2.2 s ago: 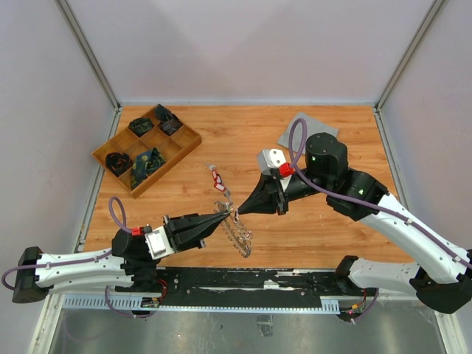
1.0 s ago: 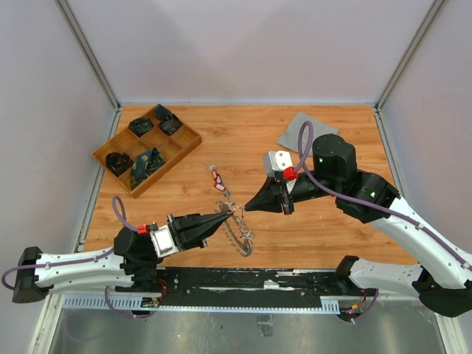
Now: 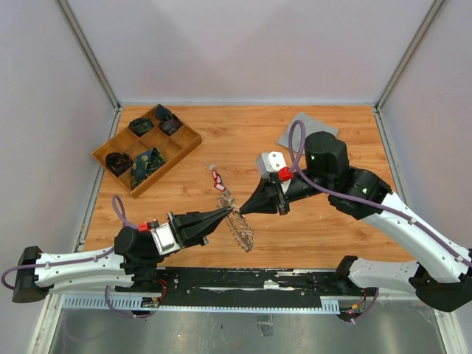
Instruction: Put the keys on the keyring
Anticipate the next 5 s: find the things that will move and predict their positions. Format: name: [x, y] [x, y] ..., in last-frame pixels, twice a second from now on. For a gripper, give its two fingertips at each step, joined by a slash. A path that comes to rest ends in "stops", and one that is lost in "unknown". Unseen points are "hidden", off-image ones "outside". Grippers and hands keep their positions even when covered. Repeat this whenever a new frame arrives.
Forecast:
robot's right gripper: [240, 212]/[240, 211] [239, 206]/[239, 206] [238, 205]/[238, 205] [239, 205]/[239, 205] [240, 203]/[240, 202] [240, 202]/[240, 202] [239, 203]/[239, 203] [240, 204]/[240, 204] [240, 208]/[240, 208] [240, 209]/[240, 206] [251, 204]/[251, 201]

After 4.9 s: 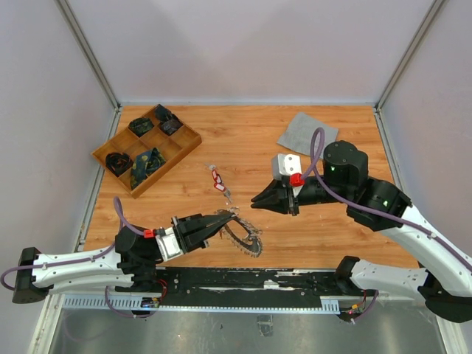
metal keyring holder with small rings: [240, 233] [234, 225] [236, 231] [236, 231] [236, 232] [237, 232] [241, 229] [250, 225] [253, 228] stops
key with green tag: [235, 215] hidden hidden hidden hidden hidden hidden [251, 205] [260, 210] stops
robot's left gripper: [234, 216]/[234, 216] [230, 211]/[230, 211] [231, 216]/[231, 216] [231, 216]/[231, 216] [232, 218]/[232, 218] [233, 218]/[233, 218] [229, 209]/[233, 222] [234, 202]/[237, 210] [244, 204]/[246, 208] [247, 202]/[251, 213] [251, 208]/[253, 213]
robot's right gripper: [251, 205]/[251, 201] [251, 203]/[250, 198] [239, 212]/[239, 211] [240, 211]/[239, 208] [236, 216]/[234, 210] [234, 217]/[232, 214] [237, 213]/[237, 212] [248, 204]/[248, 204] stops

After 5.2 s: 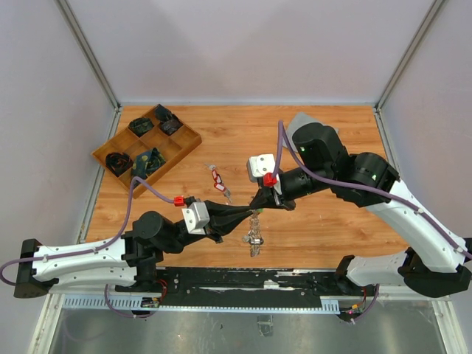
metal keyring holder with small rings: [255, 230] [253, 226] [251, 225] [246, 230] [247, 232] [249, 233] [248, 233] [247, 230] [248, 232] [247, 235] [250, 235]
key with green tag: [258, 211] [254, 208] [249, 206] [245, 211] [246, 214] [247, 215] [247, 220] stops
robot's left gripper: [251, 208]/[252, 211] [251, 208]/[251, 208] [246, 206]/[246, 206] [244, 215]/[244, 215] [245, 217]/[245, 217] stops
robot's right gripper: [250, 207]/[250, 207] [250, 209]/[250, 208] [255, 208]/[254, 201] [258, 204]/[258, 196] [255, 213]/[254, 201] [251, 214]/[250, 206] [251, 217]/[249, 207] [252, 219]/[250, 209] [250, 217]/[249, 213] stops

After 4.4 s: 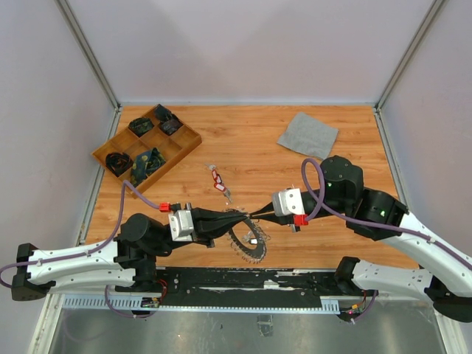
metal keyring holder with small rings: [246, 235] [249, 235] [252, 232] [253, 227] [251, 227] [249, 228] [249, 228] [250, 229] [251, 227] stops
key with green tag: [249, 221] [249, 220] [250, 216] [251, 214] [252, 213] [250, 211] [249, 213] [250, 215] [250, 212] [250, 209] [249, 207]
robot's left gripper: [246, 217]/[246, 217] [247, 218]/[247, 218] [249, 214]/[249, 215] [250, 213]/[251, 215] [250, 211]/[250, 211] [249, 211]/[249, 211] [250, 214]/[250, 214] [246, 211]/[248, 215] [243, 206]/[247, 219] [247, 209]/[250, 218] [247, 208]/[249, 213]
robot's right gripper: [250, 215]/[250, 214] [251, 215]/[251, 215] [253, 212]/[253, 212] [253, 212]/[253, 211] [254, 211]/[254, 211] [256, 213]/[255, 205] [251, 214]/[250, 208] [250, 214]/[250, 213] [251, 211]/[251, 211] stops

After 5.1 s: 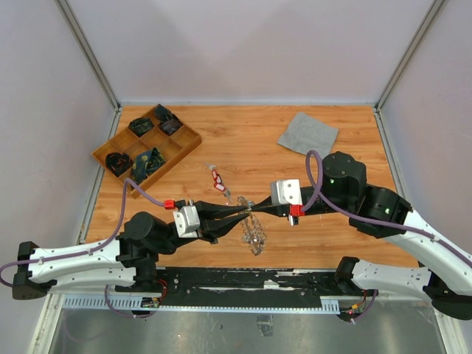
metal keyring holder with small rings: [251, 226] [250, 225] [249, 227] [249, 229] [253, 237] [250, 237] [245, 230] [239, 227] [233, 224] [233, 219] [233, 220]
key with green tag: [249, 207] [248, 208] [247, 209] [248, 213] [247, 227] [249, 223] [244, 219] [238, 214] [231, 209] stops
robot's left gripper: [247, 207]/[249, 213] [248, 210]/[248, 210] [246, 211]/[246, 211] [247, 214]/[247, 214] [247, 215]/[247, 215] [250, 222]/[250, 222] [248, 222]/[248, 222] [237, 216]/[237, 216] [230, 209]/[230, 209] stops
robot's right gripper: [251, 209]/[251, 209] [249, 211]/[249, 210] [258, 209]/[258, 199] [252, 213]/[251, 204] [252, 210]/[251, 210] [253, 211]/[253, 202] [264, 189]/[270, 174] [265, 221]/[272, 214] [245, 238]/[250, 234] [243, 240]/[248, 236] [245, 242]/[249, 238]

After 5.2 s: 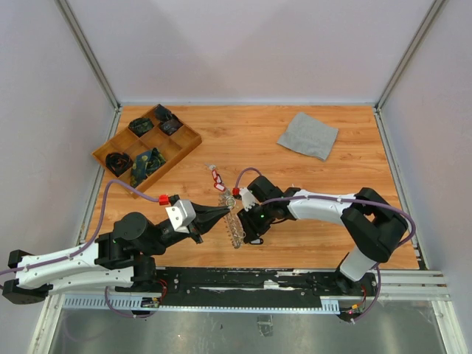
metal keyring holder with small rings: [232, 220] [235, 224] [238, 223] [240, 216] [246, 207] [242, 196] [246, 199] stops
key with green tag: [230, 206] [233, 210] [235, 206] [237, 203] [243, 193] hidden [242, 189] stops
key with black tag: [255, 241] [254, 243] hidden [267, 206] [270, 190] [257, 188] [250, 186] [249, 187] [248, 188] [248, 186] [250, 183]
robot's left gripper: [230, 209]/[230, 209] [230, 209]/[230, 209] [234, 207]/[234, 207] [240, 203]/[240, 203] [242, 192]/[242, 192] [241, 181]/[241, 181] [245, 183]/[245, 183] stops
robot's right gripper: [245, 241]/[249, 238] [247, 240]/[247, 240] [248, 223]/[248, 223] [267, 197]/[267, 197] [271, 183]/[271, 183] [254, 184]/[254, 184] [249, 181]/[250, 181] [249, 183]/[249, 183] [248, 186]/[248, 185] [248, 181]/[248, 180] [250, 176]/[250, 176]

